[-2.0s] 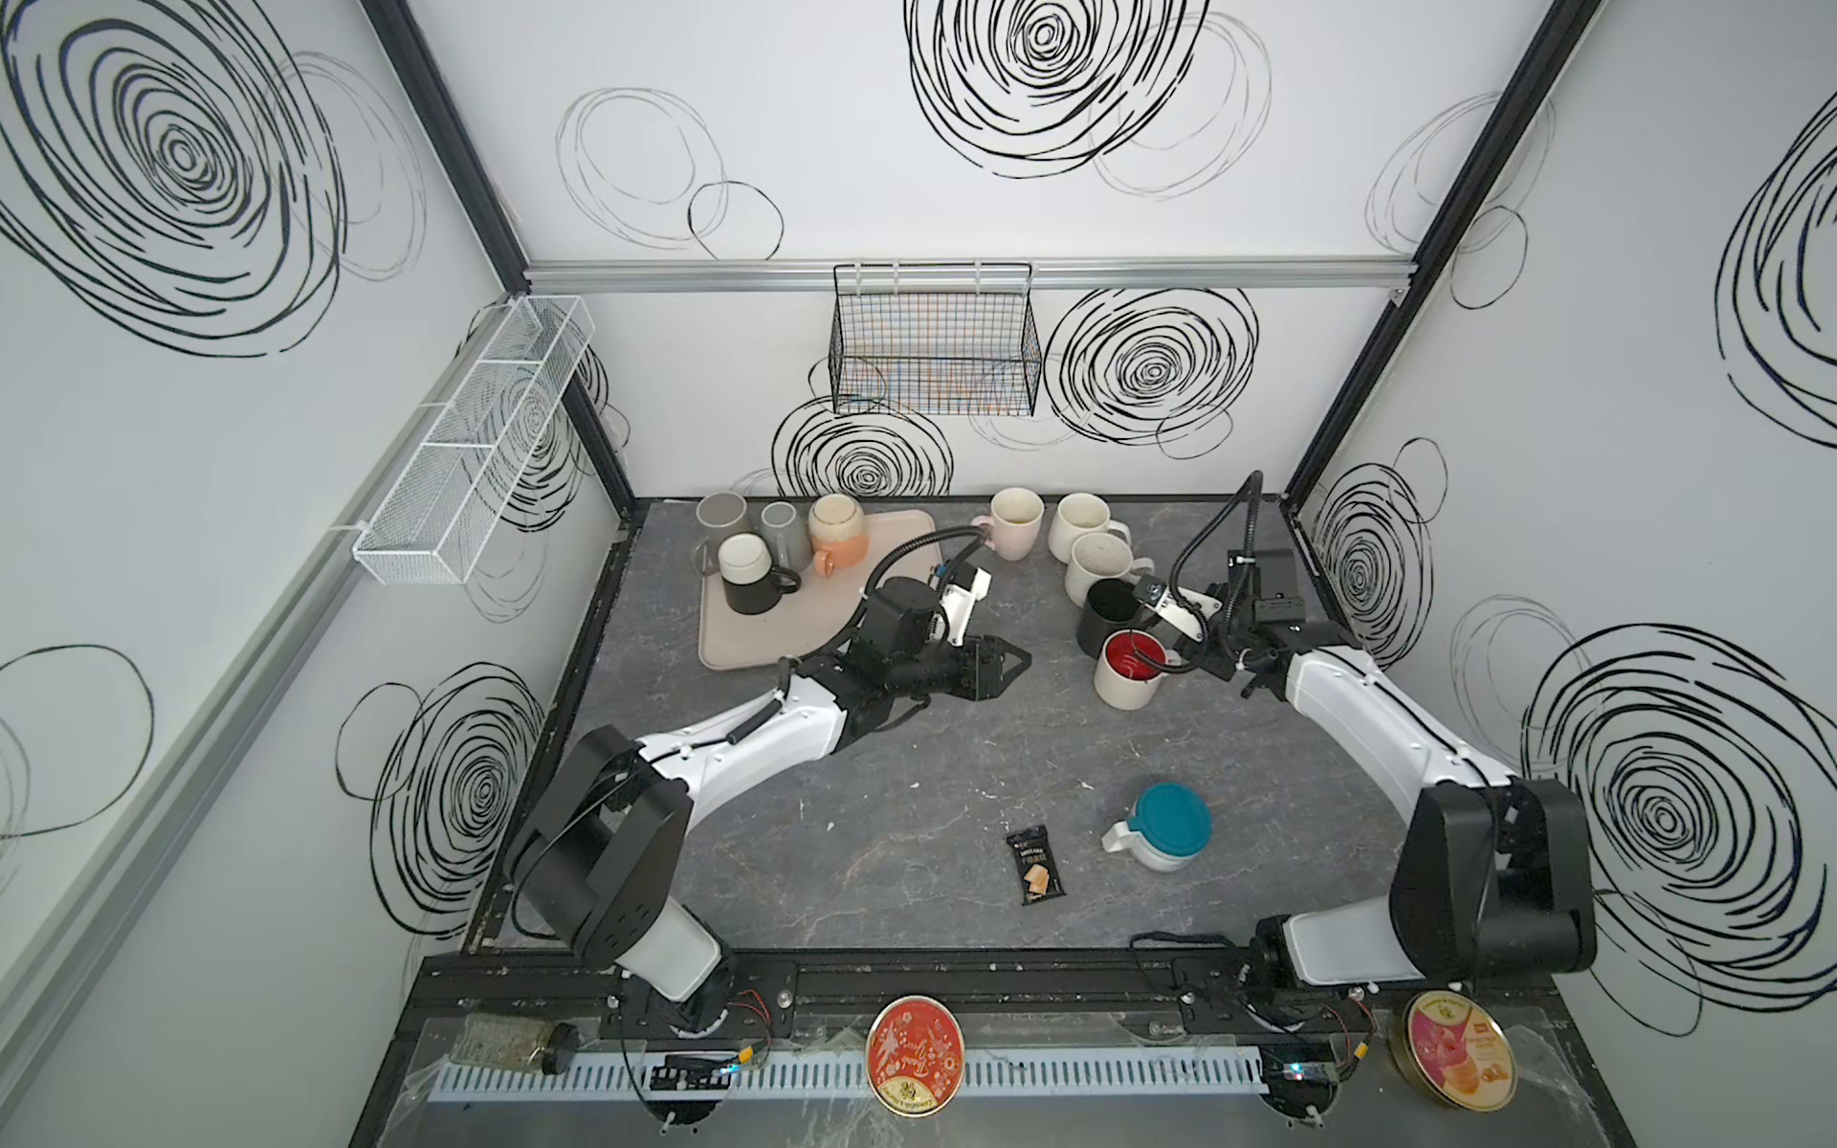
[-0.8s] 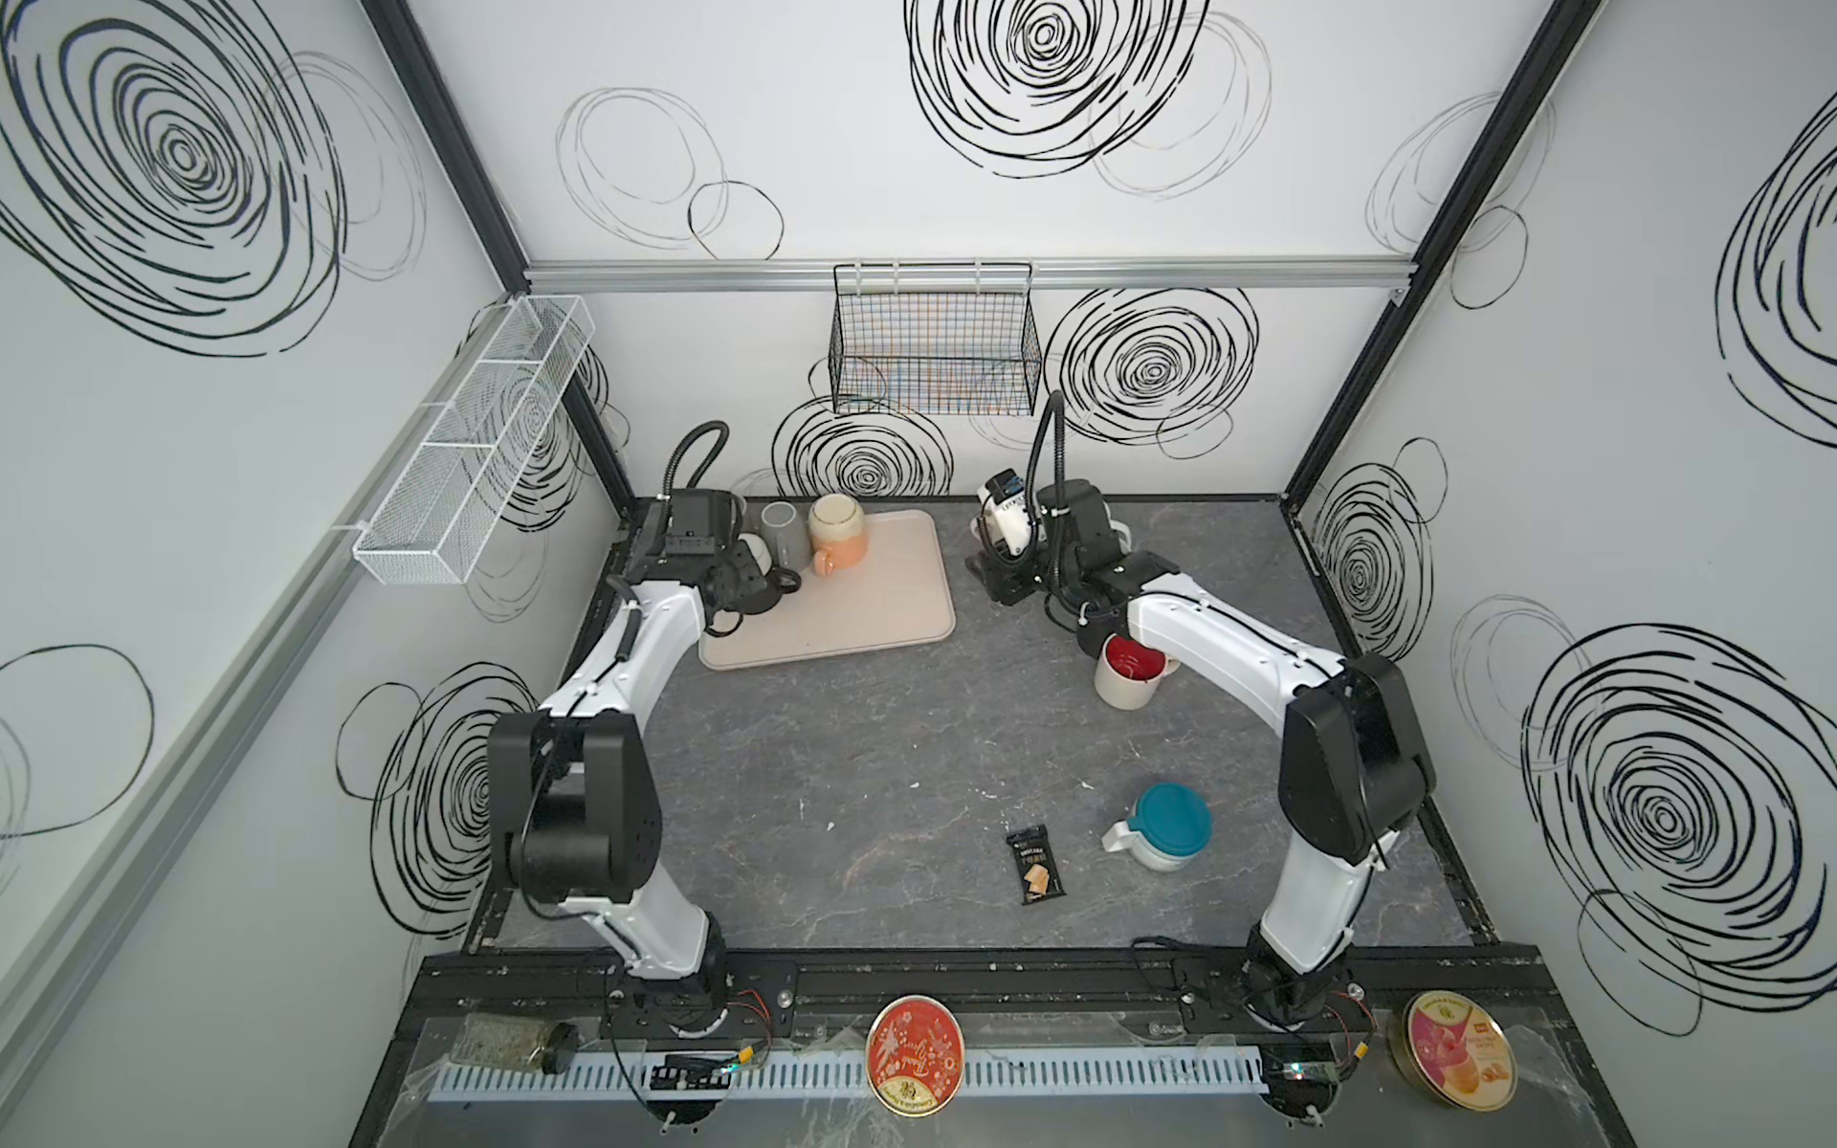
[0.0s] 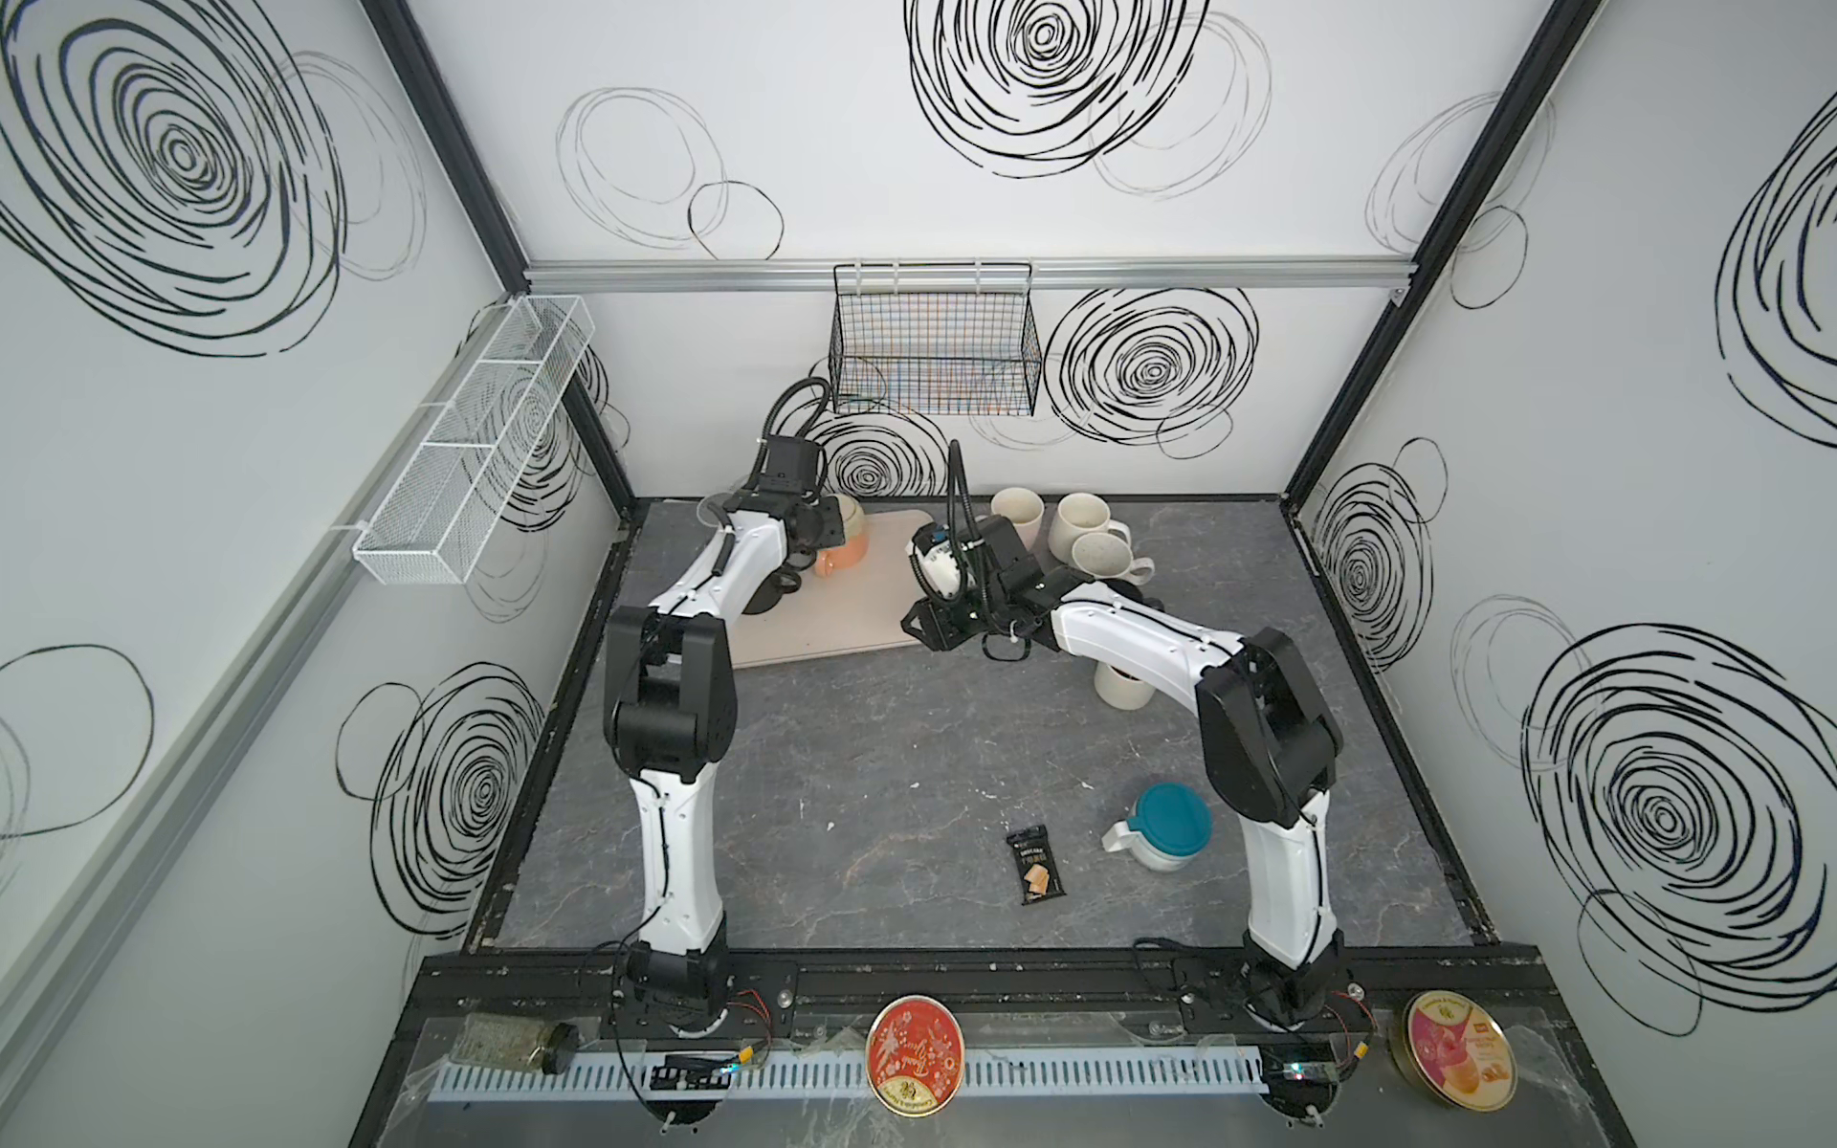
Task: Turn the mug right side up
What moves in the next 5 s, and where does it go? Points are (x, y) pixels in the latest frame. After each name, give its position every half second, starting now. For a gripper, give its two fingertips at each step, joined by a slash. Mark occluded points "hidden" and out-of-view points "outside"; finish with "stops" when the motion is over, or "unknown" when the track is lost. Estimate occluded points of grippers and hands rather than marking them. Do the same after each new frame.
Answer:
peach and cream mug: (838, 531) (838, 531) (841, 531) (842, 532) (853, 543) (897, 572) stops
robot's left gripper: (800, 532)/(831, 527) (805, 548)/(834, 545) (813, 551)/(835, 549) (818, 556)/(834, 555) (837, 564)/(846, 564) (895, 619)/(921, 619) (879, 625)/(908, 621) (841, 686)/(872, 680) stops
robot's right gripper: (903, 628)/(924, 615) (918, 624)/(940, 613) (931, 612)/(953, 602) (935, 608)/(957, 600) (939, 603)/(961, 597) (946, 604)/(969, 599) (921, 602)/(949, 597) (896, 617)/(928, 609) (901, 608)/(929, 599) stops

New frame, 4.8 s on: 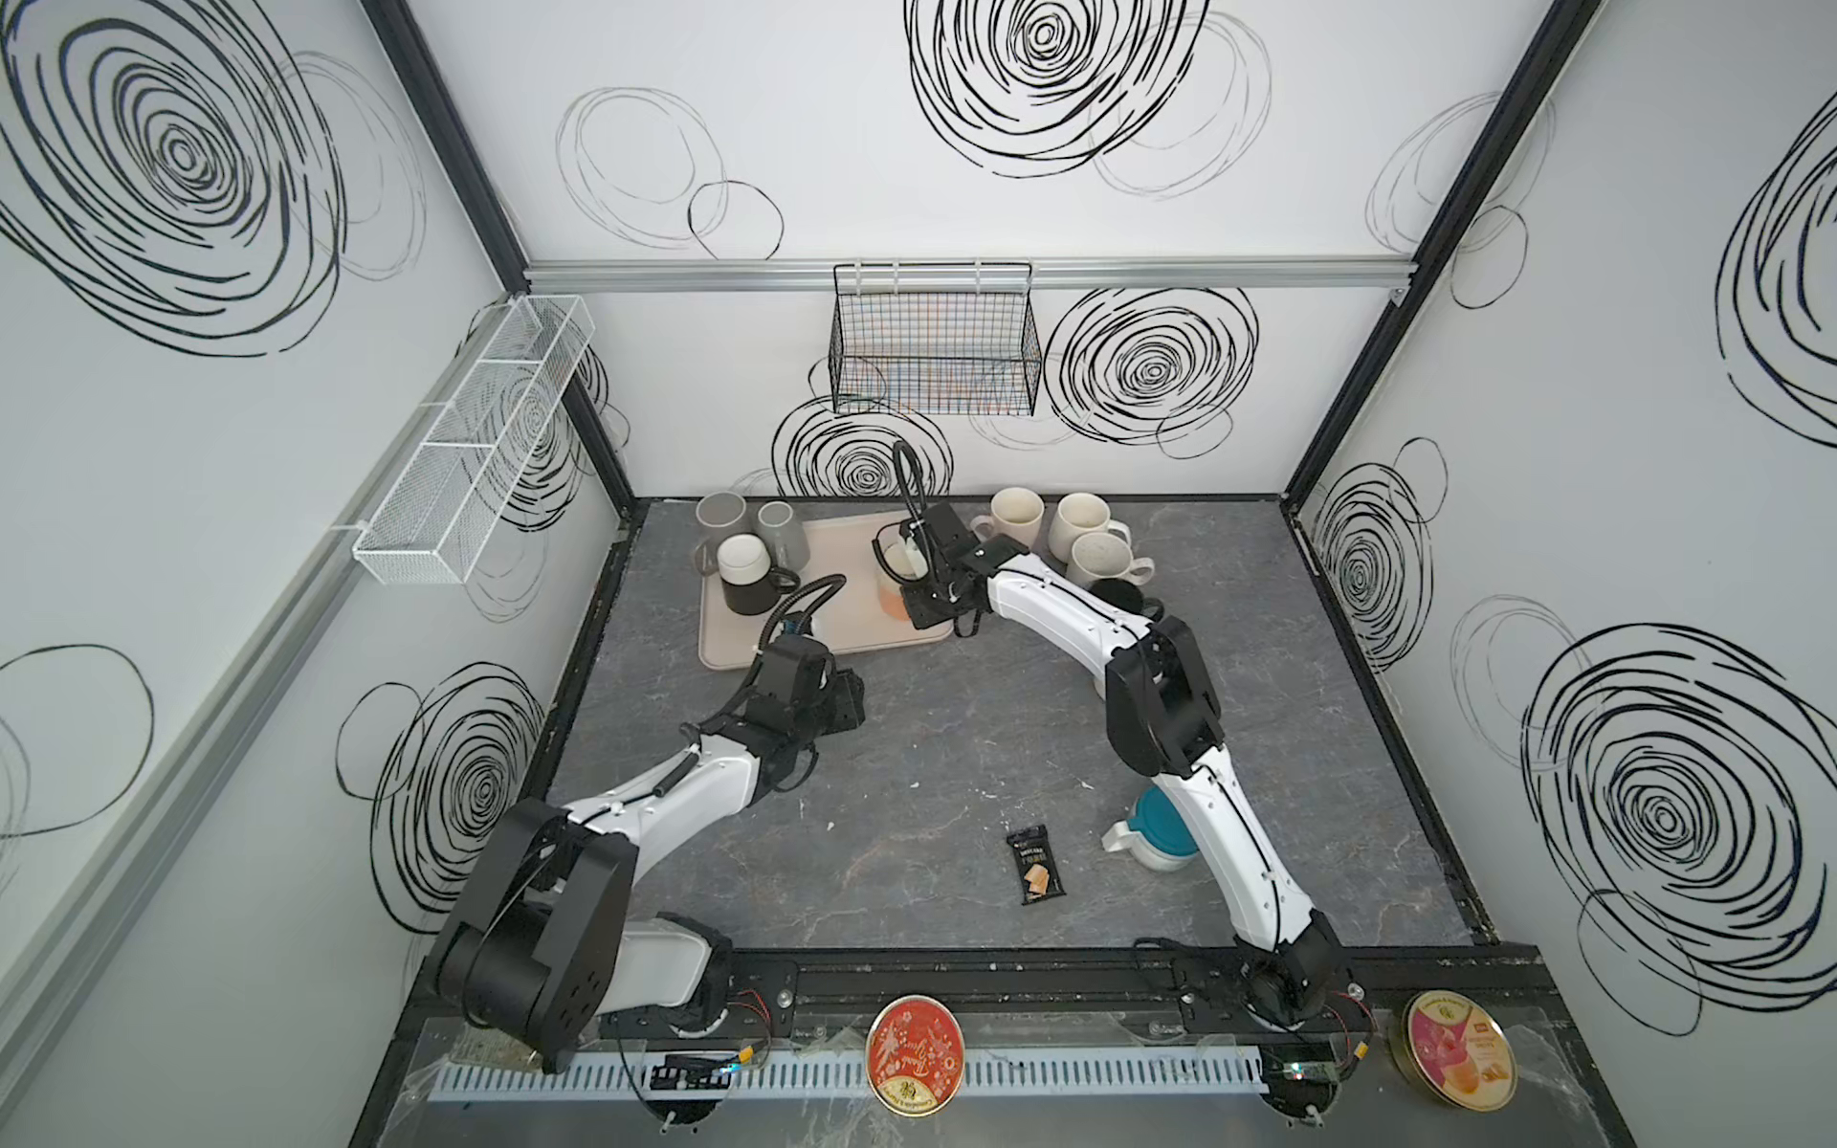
peach and cream mug: (904, 583) (904, 583) (903, 584) (901, 585) (901, 536) (901, 486) (884, 478) (865, 477) (864, 468) (876, 463) (908, 489)
robot's left gripper: (829, 692)/(860, 684) (820, 690)/(851, 682) (798, 692)/(830, 680) (812, 688)/(845, 676) (836, 644)/(868, 640) (844, 576)/(866, 575) (840, 539)/(850, 536) (850, 541)/(856, 539) (873, 528)/(876, 528) (882, 520)/(883, 521) (885, 530)/(893, 533)
robot's right gripper: (913, 611)/(928, 605) (920, 605)/(928, 602) (913, 608)/(921, 605) (915, 613)/(923, 612) (917, 581)/(924, 581) (908, 528)/(913, 527) (881, 529)/(884, 527) (873, 528)/(874, 526) (871, 530)/(873, 527) (886, 519)/(888, 514) (957, 494)/(975, 476)

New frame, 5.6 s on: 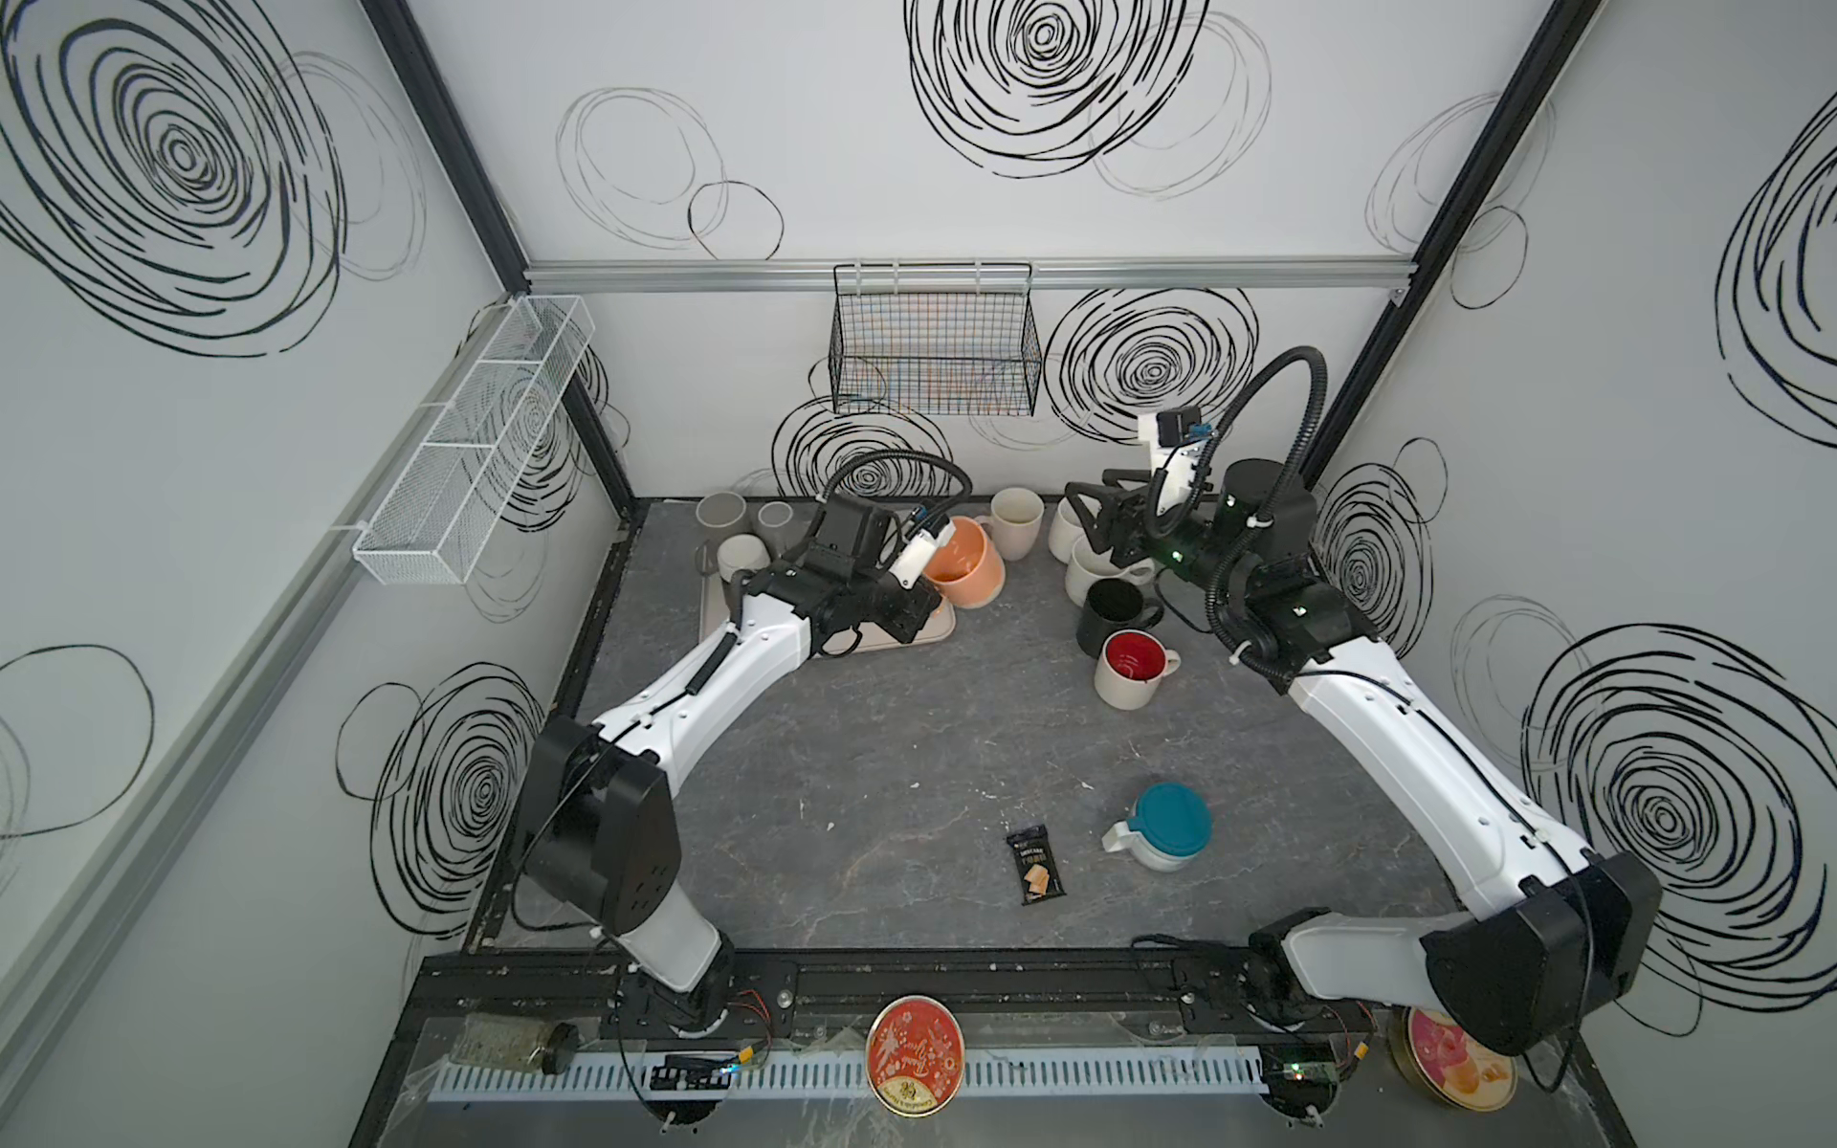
peach and cream mug: (964, 563) (984, 583) (1009, 574) stops
robot's left gripper: (928, 591)/(937, 597) (954, 600)/(961, 607) (980, 582)/(987, 589) (988, 581)/(993, 588) (989, 561)/(1000, 577) (985, 552)/(1006, 578) (968, 506)/(998, 535) (764, 539)/(807, 544) (704, 547)/(745, 541) (724, 546)/(755, 541) (749, 558)/(776, 555)
robot's right gripper: (1068, 488)/(1103, 475) (1130, 493)/(1167, 490) (1134, 495)/(1170, 493) (1134, 501)/(1170, 500) (1131, 505)/(1166, 503) (1129, 505)/(1164, 504) (1111, 511)/(1143, 510) (997, 561)/(1027, 554) (936, 589)/(964, 580) (923, 589)/(950, 580) (903, 610)/(929, 599)

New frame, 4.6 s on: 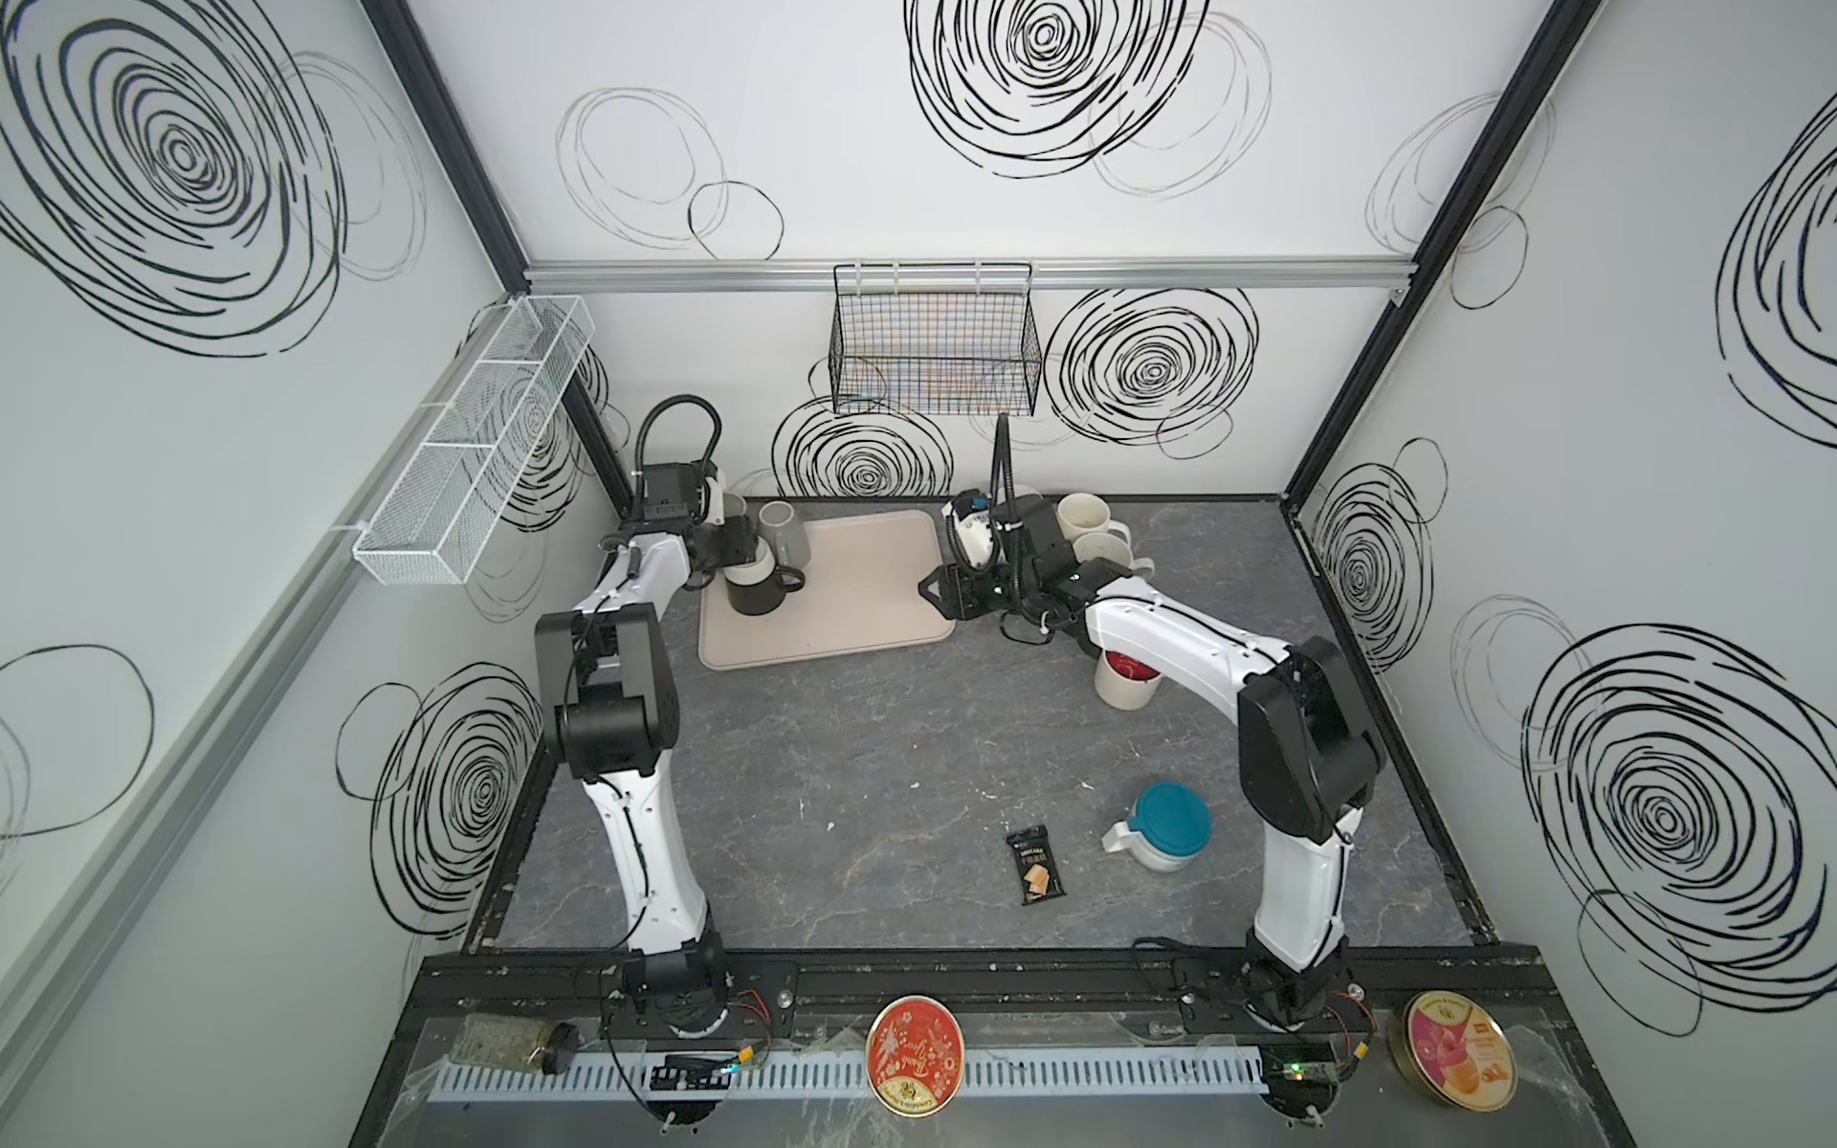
black and white mug: (755, 577) (792, 585) (846, 597) (884, 600) (884, 597) (884, 591) (881, 589) (881, 574) (875, 535) (846, 497) (820, 484)
robot's left gripper: (728, 548)/(757, 543) (757, 559)/(784, 557) (835, 567)/(860, 572) (863, 564)/(890, 570) (834, 573)/(862, 575) (803, 619)/(833, 616) (812, 648)/(840, 643) (811, 646)/(837, 635) (808, 625)/(831, 615) (812, 593)/(826, 584) (814, 542)/(819, 538)
robot's right gripper: (919, 591)/(946, 582) (900, 611)/(925, 601) (892, 620)/(917, 607) (900, 612)/(925, 593) (907, 609)/(920, 597) (909, 606)/(914, 601) (901, 607)/(907, 602) (906, 602)/(912, 599) (891, 562)/(897, 560) (872, 529)/(877, 527) (840, 522)/(844, 520)

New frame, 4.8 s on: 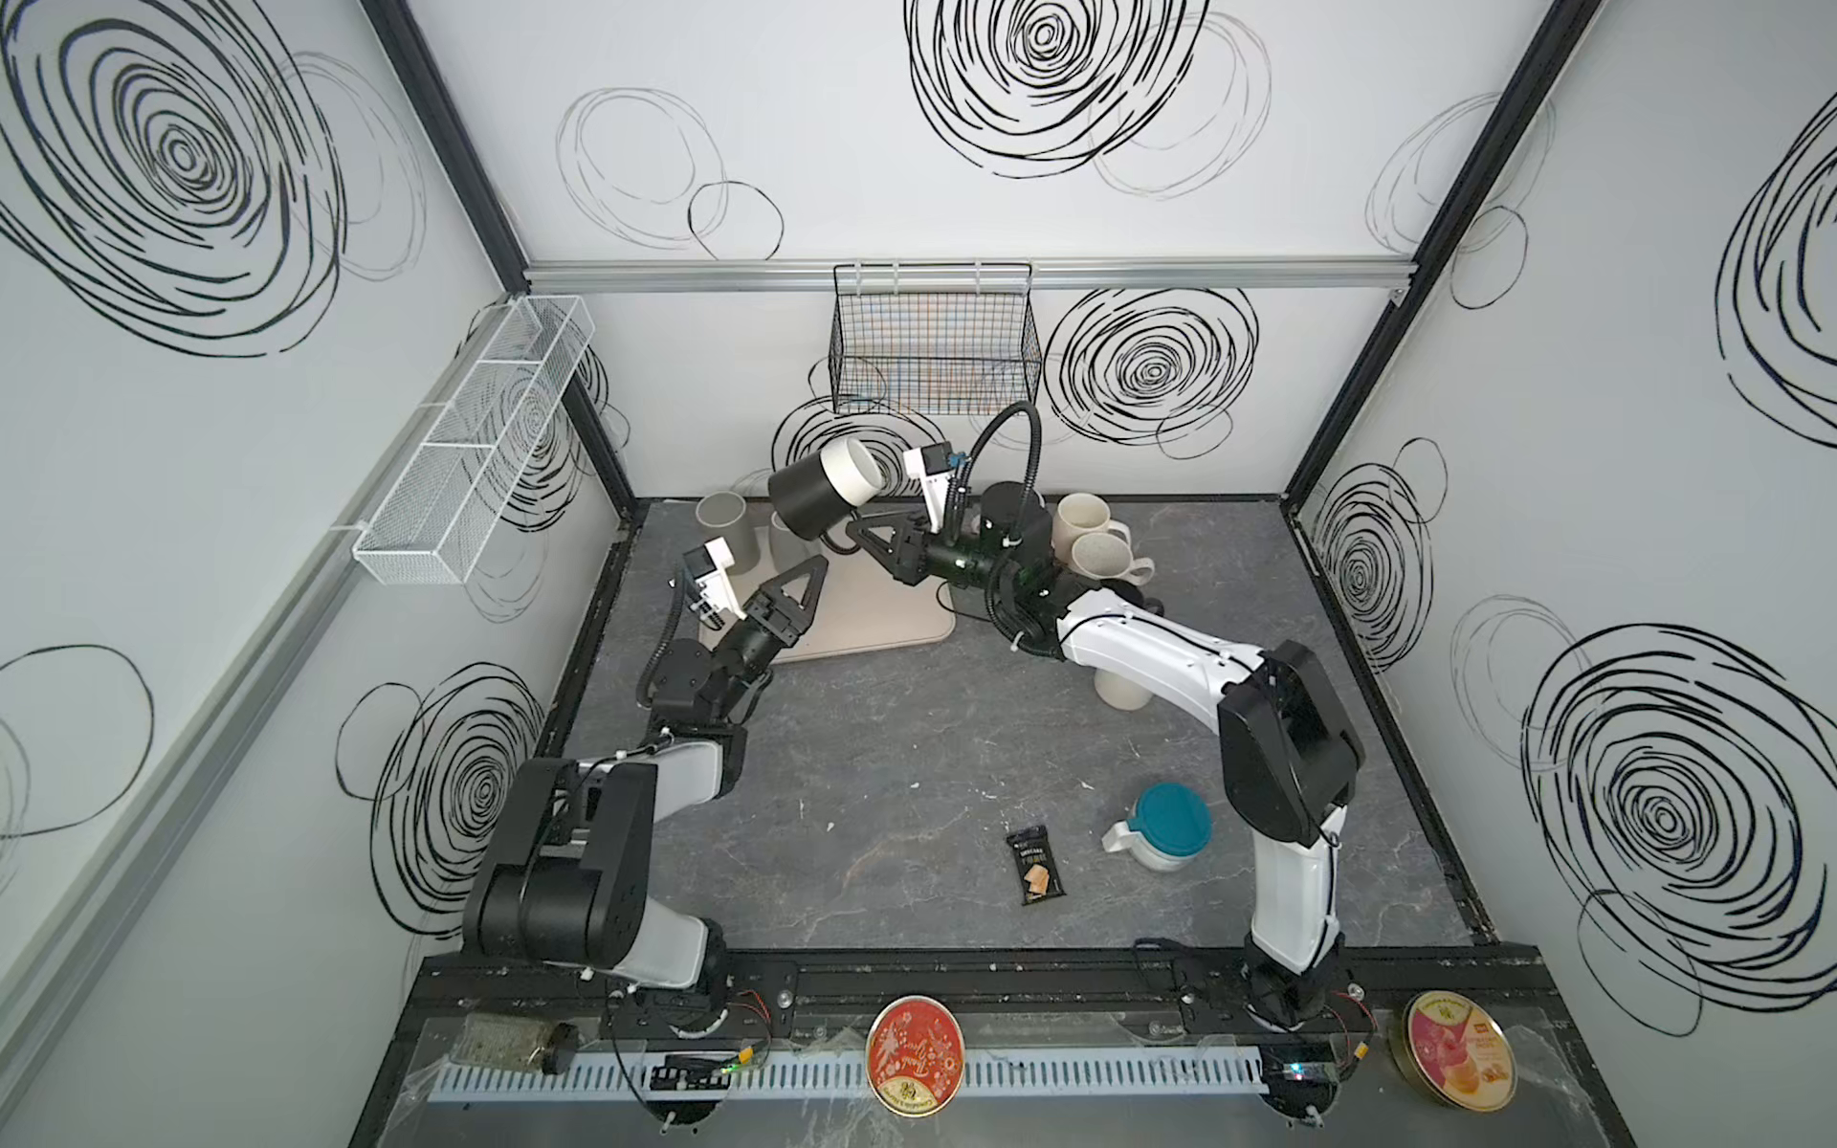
black and white mug: (824, 488) (815, 477) (814, 472) (801, 475) (827, 511) (921, 547) (1006, 576) (1042, 591) stops
robot's left gripper: (815, 566)/(822, 560) (820, 518)/(823, 517) (820, 515)/(822, 514) (795, 519)/(799, 518) (796, 549)/(803, 549) (891, 580)/(899, 583) (972, 593)/(979, 599) (1005, 596)/(1011, 603) (1011, 601)/(1016, 608) (1009, 604)/(1013, 611) (1005, 583)/(1021, 609)
robot's right gripper: (851, 526)/(855, 524) (835, 521)/(838, 519) (832, 520)/(836, 516) (855, 508)/(872, 488) (917, 491)/(947, 466) (992, 495)/(1027, 476) (1087, 494)/(1126, 486) (1142, 514)/(1182, 513) stops

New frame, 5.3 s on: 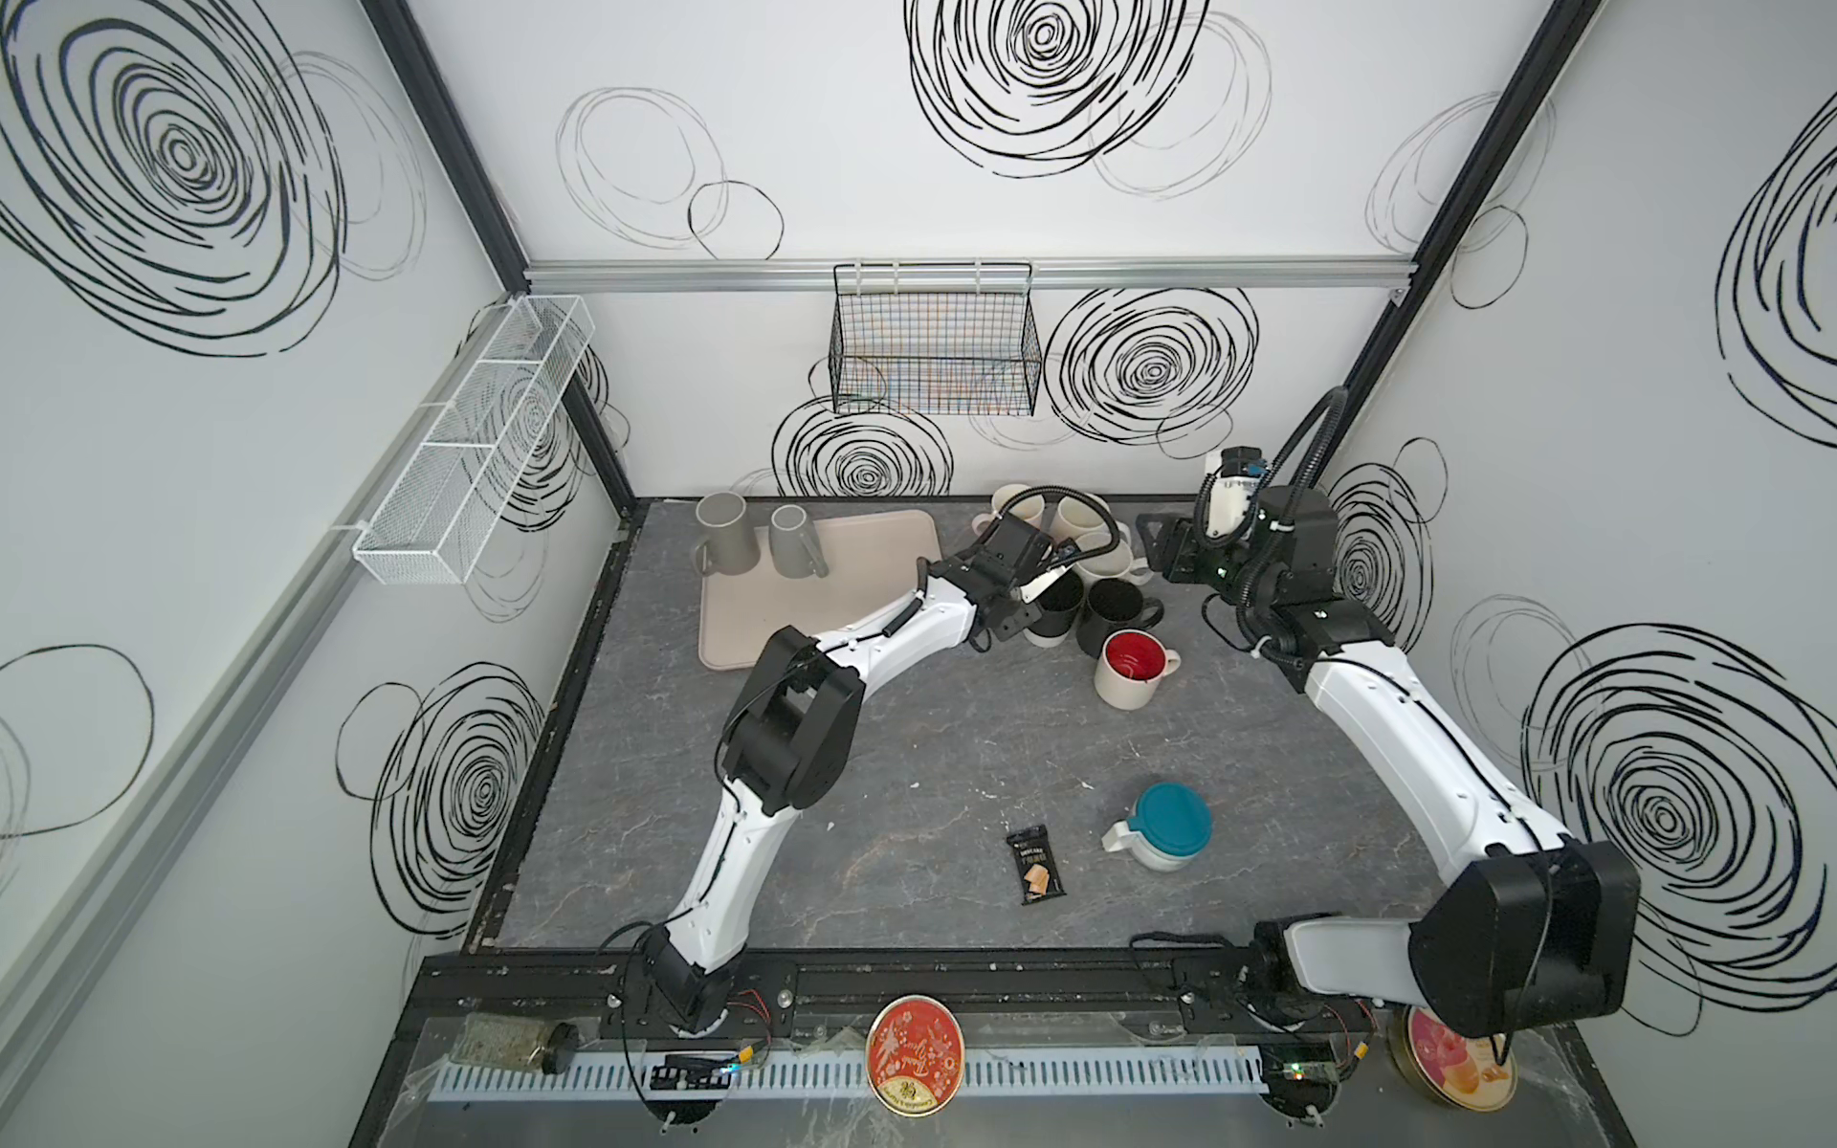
small gray mug: (795, 540) (795, 540) (795, 540) (795, 540) (795, 540) (796, 541) (801, 544) (820, 555) (855, 584) (867, 592) (868, 595)
robot's left gripper: (1003, 577)/(1022, 604) (949, 525)/(977, 551) (798, 544)/(838, 552) (743, 566)/(784, 557) (757, 541)/(796, 530) (746, 527)/(781, 514) (771, 508)/(801, 497) (806, 517)/(832, 510) (851, 553)/(877, 546) (853, 554)/(881, 547) (841, 570)/(869, 563)
robot's right gripper: (1138, 519)/(1174, 520) (1087, 523)/(1123, 521) (1008, 533)/(1041, 528) (956, 553)/(986, 548) (887, 570)/(915, 560) (830, 578)/(857, 564) (839, 602)/(865, 587) (850, 604)/(876, 589) (867, 600)/(895, 586) (880, 609)/(904, 595) (884, 596)/(900, 586)

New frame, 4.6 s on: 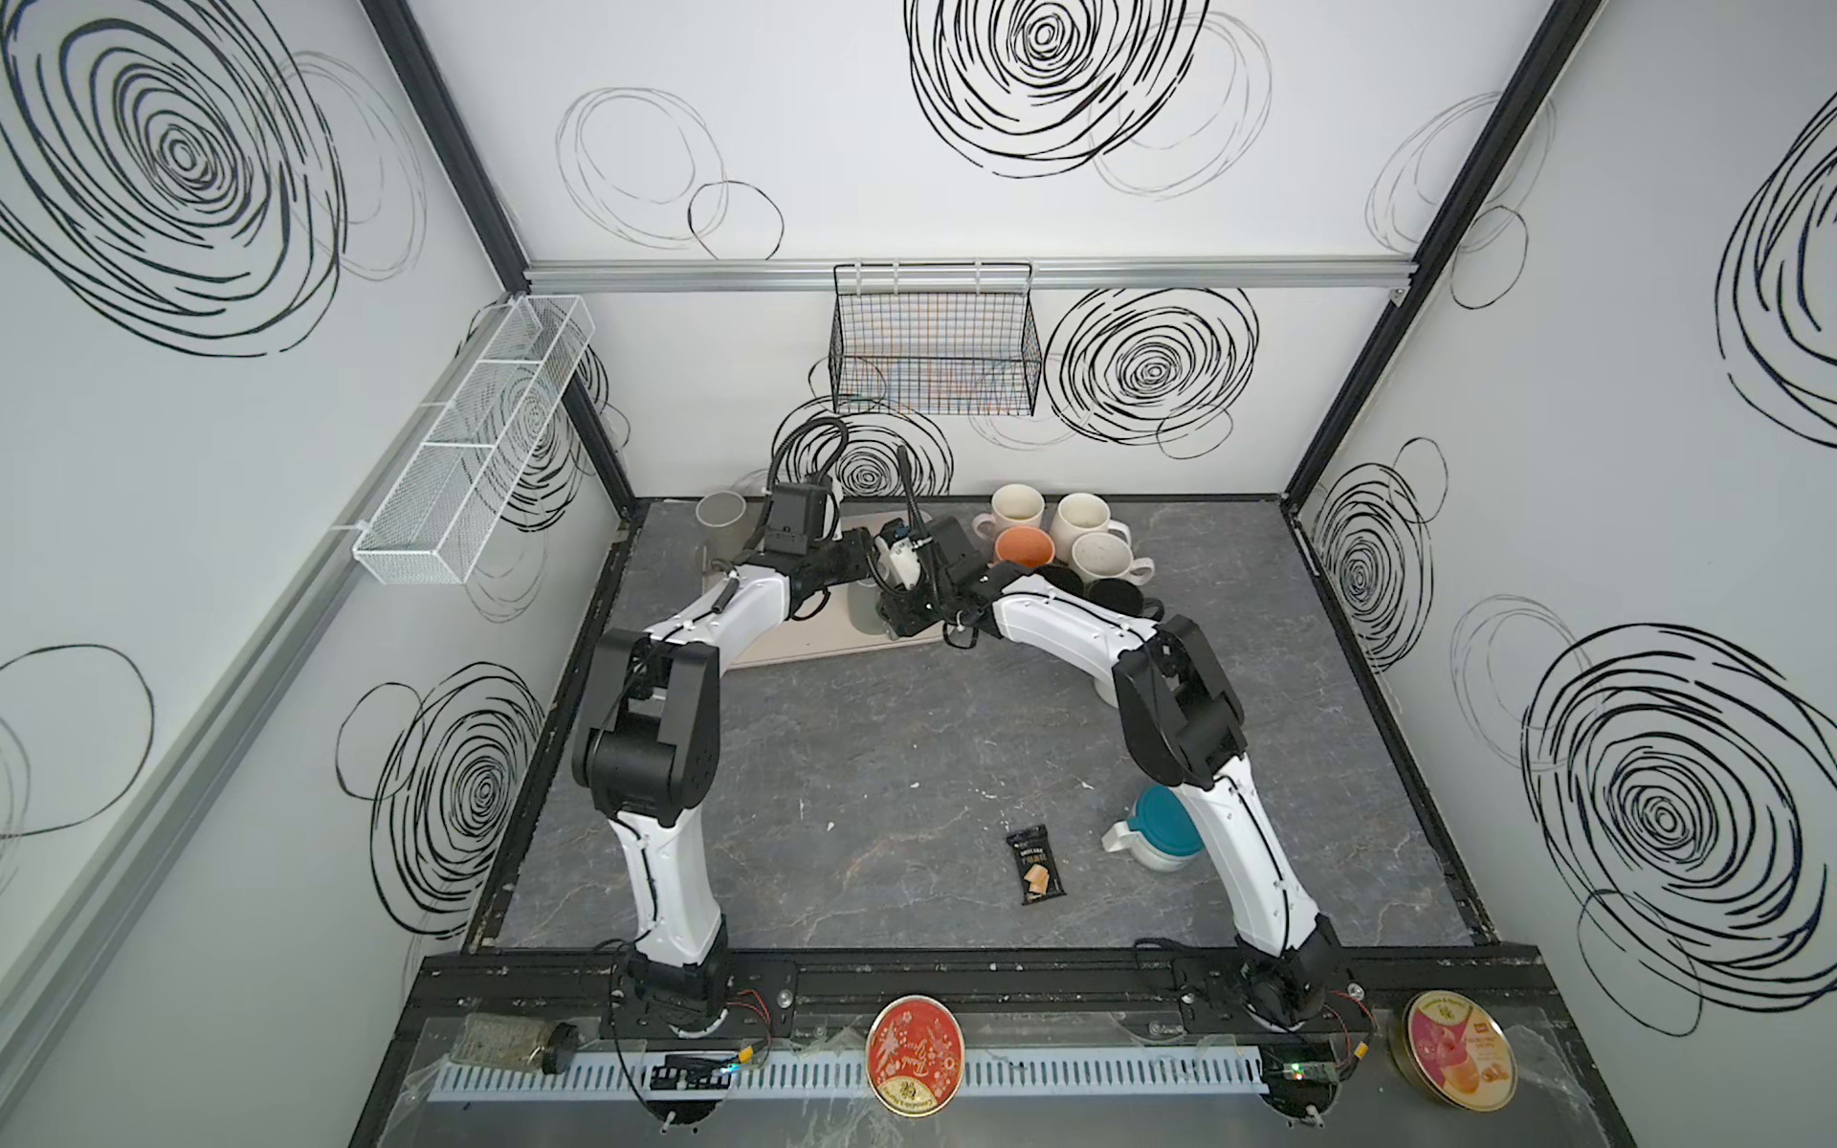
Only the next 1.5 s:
robot's left gripper: (851, 556)/(879, 549) (835, 569)/(863, 562) (808, 608)/(837, 600) (794, 655)/(821, 643)

